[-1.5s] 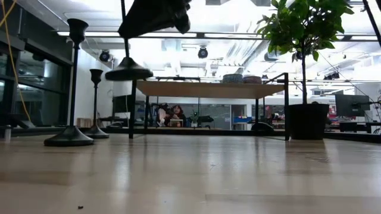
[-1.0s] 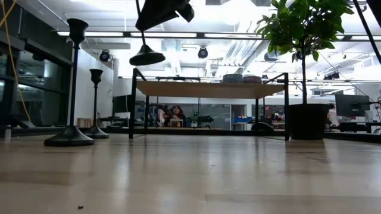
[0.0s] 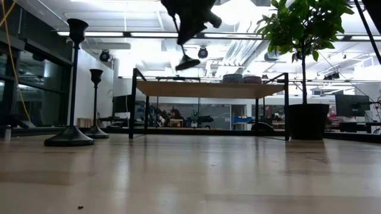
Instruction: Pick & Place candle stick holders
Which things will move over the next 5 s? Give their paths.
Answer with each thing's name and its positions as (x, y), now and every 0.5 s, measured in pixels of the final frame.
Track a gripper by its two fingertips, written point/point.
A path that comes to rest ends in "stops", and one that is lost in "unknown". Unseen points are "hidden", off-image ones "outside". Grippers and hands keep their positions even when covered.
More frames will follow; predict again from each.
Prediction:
black candlestick holder: (180, 37) (191, 37) (202, 37) (204, 40) (203, 51) (203, 52) (204, 53) (203, 53) (201, 52) (199, 51) (198, 49)
robot's right gripper: (177, 42)/(177, 42) (185, 48)/(185, 48) (197, 42)/(197, 42) (200, 46)/(200, 46) (199, 57)/(199, 57) (199, 58)/(199, 58) (199, 60)/(199, 60) (198, 60)/(199, 60) (196, 58)/(196, 58) (196, 59)/(196, 59) (192, 52)/(192, 52)

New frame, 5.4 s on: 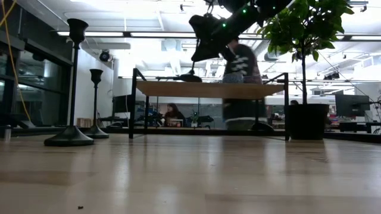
robot's right gripper: (190, 57)/(190, 57) (191, 60)/(192, 60) (190, 59)/(192, 61) (193, 51)/(199, 56) (222, 51)/(226, 55) (220, 47)/(220, 52) (261, 55)/(260, 59) (286, 57)/(284, 59) (290, 53)/(290, 54) (290, 59)/(290, 59) (289, 60)/(289, 60)

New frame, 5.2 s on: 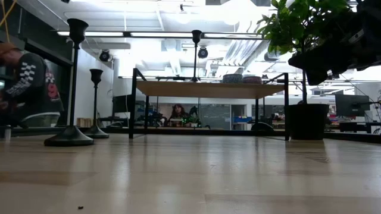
robot's left gripper: outside (73, 33)/(66, 27) (77, 64)/(71, 59) (78, 72)/(72, 68) (80, 71)/(74, 68) (77, 72)/(71, 68) (84, 79)/(75, 75) (75, 93)/(61, 89) (87, 81)/(74, 75) (91, 71)/(80, 63) (85, 65)/(74, 57)
robot's right gripper: (289, 60)/(289, 60) (286, 62)/(285, 62) (285, 63)/(285, 63) (282, 68)/(282, 68) (284, 65)/(284, 65) stops

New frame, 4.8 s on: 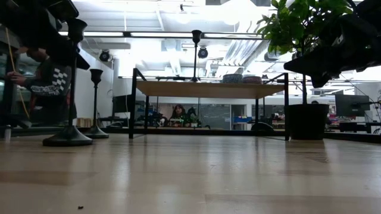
black candlestick holder: (72, 83) (73, 83) (74, 83) (86, 69) (104, 43) (114, 19) (129, 7) (144, 4) (156, 11) (163, 30) (168, 49)
robot's left gripper: (87, 66)/(75, 56) (82, 63)/(77, 59) (80, 61)/(79, 61) (89, 47)/(89, 47) (100, 20)/(100, 20) outside outside outside outside (170, 12)/(170, 12) (169, 40)/(169, 40)

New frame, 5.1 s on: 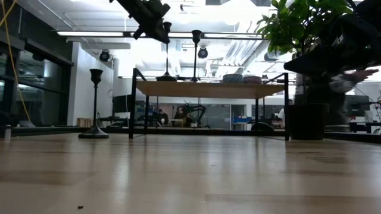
robot's left gripper: (168, 43)/(168, 43) (167, 52)/(167, 52) (168, 55)/(168, 55) (166, 58)/(166, 58) (166, 59)/(166, 59) (160, 64)/(163, 63) (160, 56)/(163, 55) (151, 46)/(153, 45) (164, 33)/(166, 31) (181, 46)/(183, 45) (185, 47)/(187, 46)

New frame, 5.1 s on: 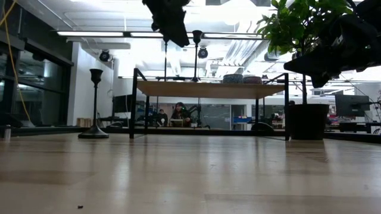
robot's left gripper: (184, 48)/(188, 47) (190, 54)/(197, 52) (195, 62)/(203, 61) (193, 58)/(203, 58) (195, 48)/(205, 46) (194, 51)/(201, 49) (197, 53)/(203, 50) (199, 52)/(201, 51) (200, 52)/(200, 52) (198, 49)/(198, 49) (192, 51)/(192, 51)

